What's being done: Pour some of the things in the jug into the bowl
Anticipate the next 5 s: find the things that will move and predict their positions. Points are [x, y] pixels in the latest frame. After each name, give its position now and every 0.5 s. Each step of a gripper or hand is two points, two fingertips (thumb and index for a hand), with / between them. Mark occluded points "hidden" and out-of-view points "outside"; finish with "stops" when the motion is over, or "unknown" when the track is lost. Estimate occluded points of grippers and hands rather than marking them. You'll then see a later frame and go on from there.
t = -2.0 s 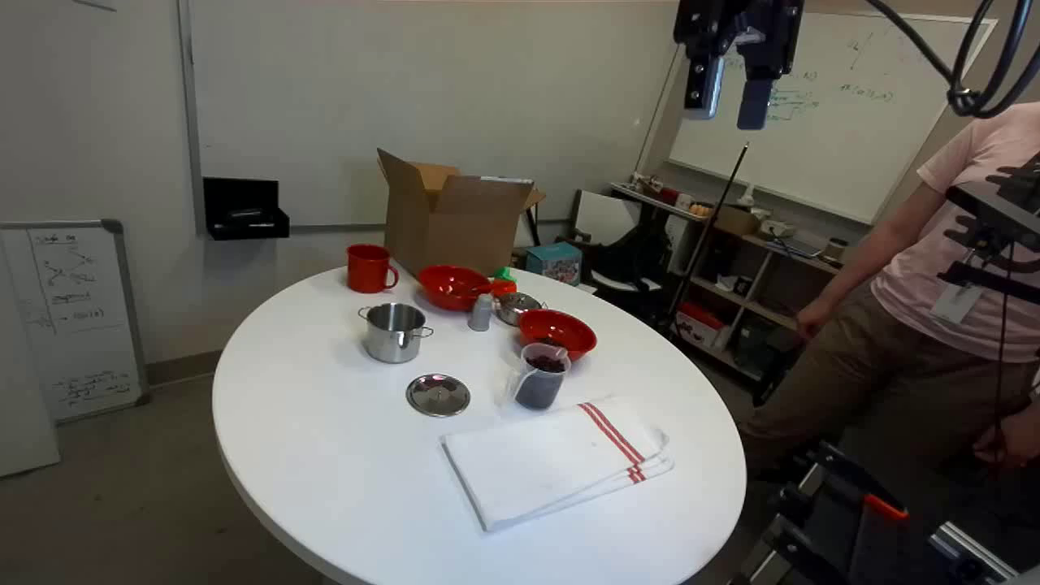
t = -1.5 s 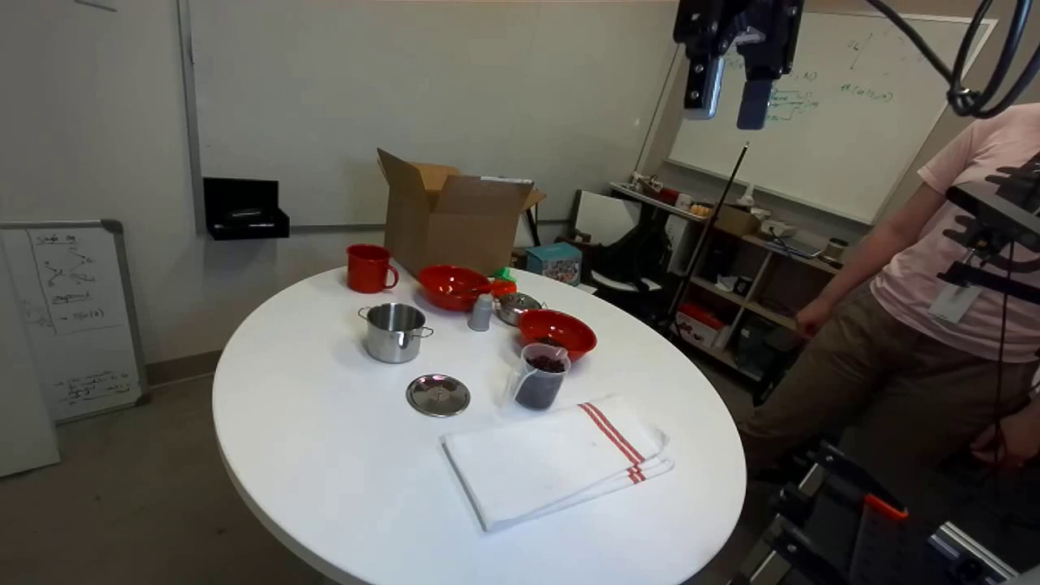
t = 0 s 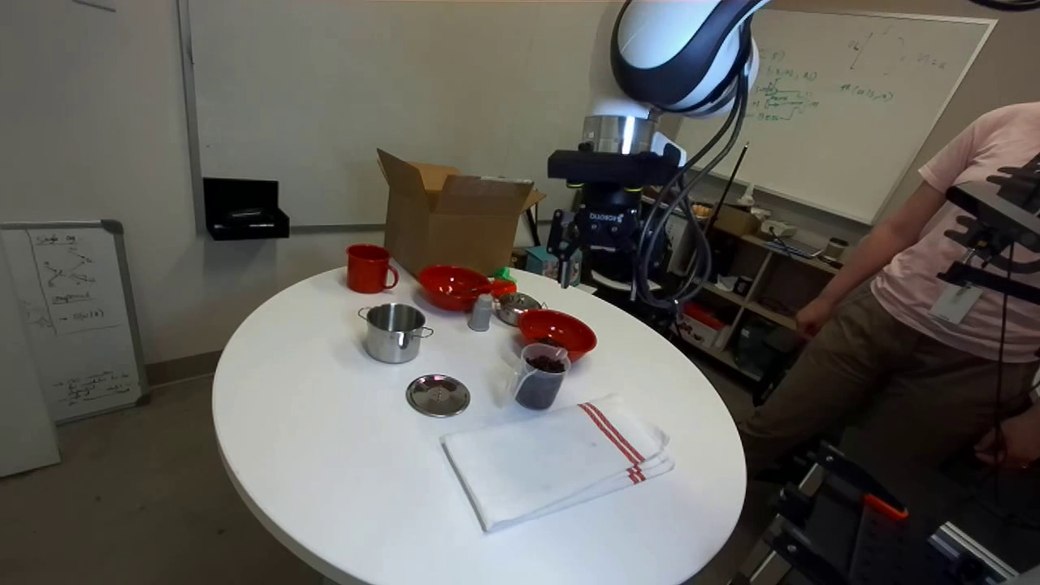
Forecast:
clear plastic jug: [540, 375] [540, 375] [540, 375] [540, 375] [540, 375] [540, 375] [538, 375] [534, 373] [528, 359] [519, 334] [517, 311]
gripper: [629, 299]/[566, 288] [584, 342]/[536, 322] [583, 348]/[535, 328] [577, 361]/[534, 339] [550, 367]/[510, 344] [520, 369]/[480, 346] [525, 381]/[489, 362] [515, 378]/[499, 370] [512, 377]/[501, 371] [501, 348]/[491, 342] [500, 307]/[488, 300]

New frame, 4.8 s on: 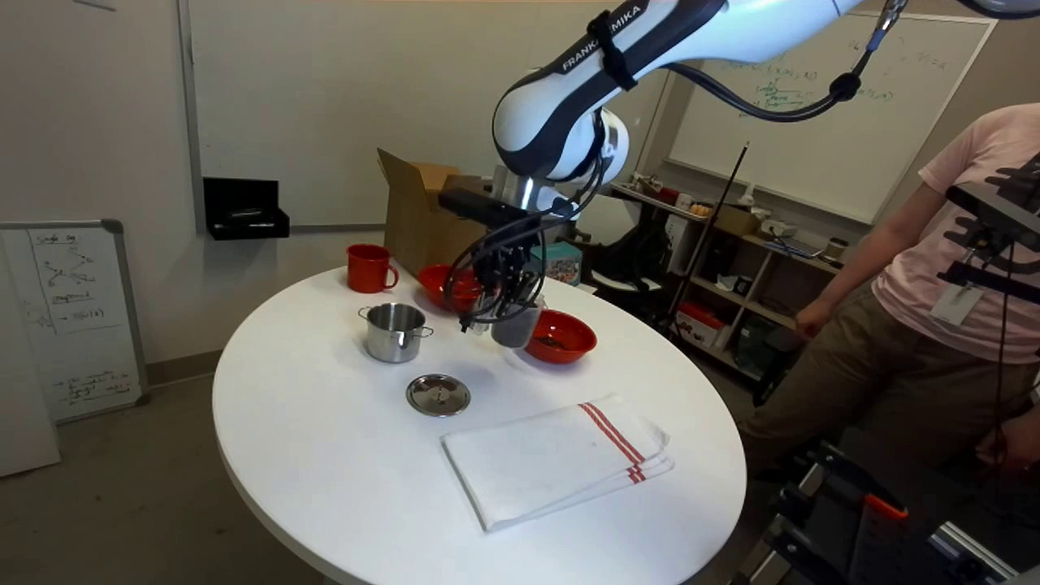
clear plastic jug: [514, 318] [521, 299] [529, 280] [536, 262] [540, 248] [540, 238] [540, 239] [546, 243] [552, 244] [551, 237] [550, 230]
human hand on the left: [798, 330]/[804, 340] [797, 330]/[804, 340] [797, 331]/[803, 341] [796, 332]/[803, 341] [796, 332]/[803, 341] [796, 332]/[803, 341] [796, 332]/[803, 341] [795, 333]/[802, 343] [793, 336]/[800, 346] [782, 330]/[788, 340] [770, 322]/[774, 332]
human hand on the right: [977, 447]/[986, 462] [977, 447]/[986, 462] [977, 447]/[986, 462] [977, 447]/[986, 462] [977, 447]/[986, 462] [977, 447]/[986, 462] [977, 447]/[986, 462] [978, 446]/[987, 461] [980, 444]/[988, 459] [955, 426]/[964, 440] [927, 405]/[937, 418]
gripper: [496, 320]/[485, 313] [511, 294]/[499, 289] [513, 270]/[502, 265] [533, 247]/[524, 240] [545, 231]/[538, 224] [539, 209]/[533, 203] [539, 212]/[534, 206] [551, 227]/[546, 221] [558, 221]/[554, 217] [553, 212]/[550, 208] [556, 203]/[554, 200]

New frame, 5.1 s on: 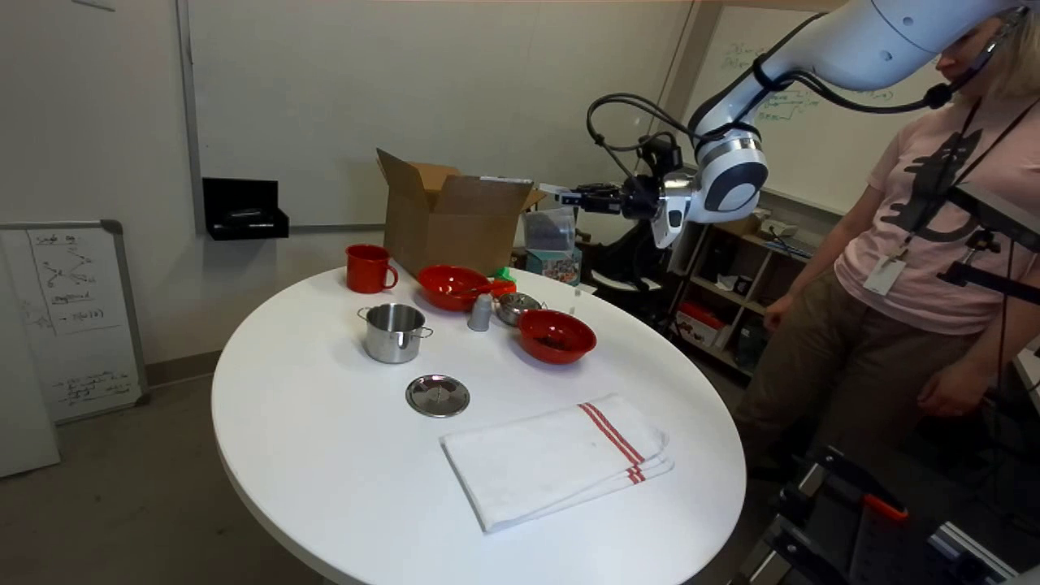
clear plastic jug: [549, 228] [546, 228] [544, 229] [541, 229] [541, 227] [541, 226] [543, 220] [541, 215] [541, 215] [536, 225] [533, 243]
human hand on the right: [920, 400]/[930, 413] [920, 402]/[930, 415] [920, 404]/[930, 417] [920, 406]/[930, 419] [921, 405]/[930, 418] [921, 405]/[931, 418] [923, 406]/[933, 419] [923, 406]/[933, 419] [923, 406]/[933, 419] [924, 408]/[934, 422] [931, 418]/[942, 432]
gripper: [557, 203]/[554, 200] [553, 206]/[550, 203] [547, 209]/[544, 205] [548, 205]/[545, 202] [550, 201]/[546, 198] [550, 199]/[547, 197] [551, 195]/[548, 192] [552, 189]/[549, 187] [551, 190]/[548, 188] [545, 199]/[541, 197] [537, 217]/[532, 213]

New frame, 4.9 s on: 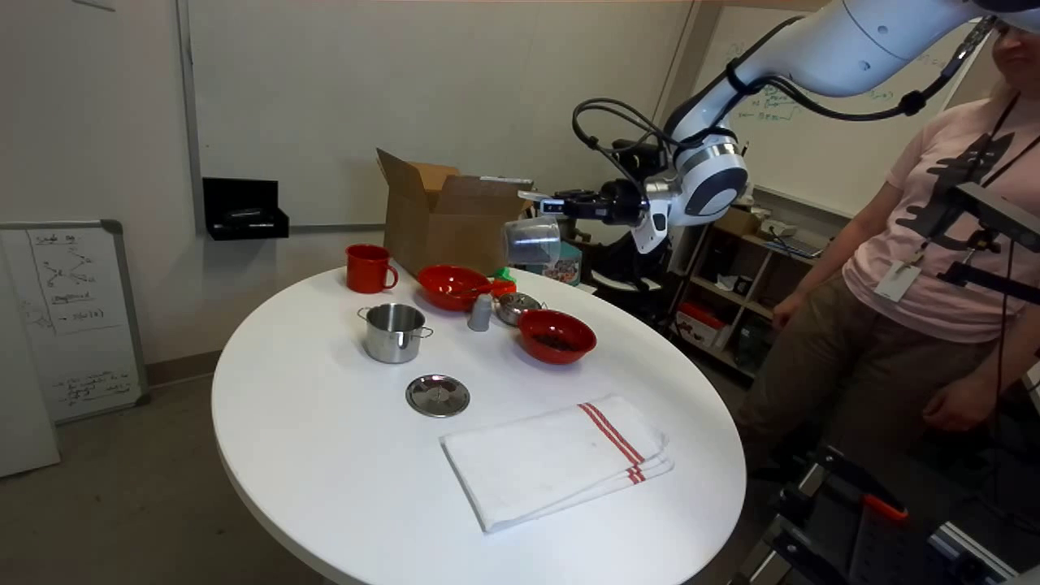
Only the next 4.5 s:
clear plastic jug: [531, 237] [536, 259] [540, 278] [533, 267] [522, 259] [499, 282] [500, 313] [501, 328] [500, 336] [499, 344]
human hand on the left: [774, 318]/[777, 328] [787, 325]/[792, 335] [798, 332]/[804, 341] [799, 331]/[805, 340] [800, 330]/[806, 340] [800, 330]/[806, 340] [801, 330]/[807, 340] outside outside outside
human hand on the right: [925, 413]/[936, 427] [949, 431]/[960, 446] [972, 447]/[983, 462] [973, 446]/[983, 461] [973, 445]/[983, 459] stops
gripper: [538, 211]/[533, 208] [537, 239]/[530, 234] [531, 263]/[523, 256] [529, 265]/[518, 259] [518, 259]/[505, 254] [491, 280]/[477, 274] [495, 320]/[482, 315] [497, 345]/[484, 340] [497, 355]/[485, 350] [506, 353]/[474, 340]

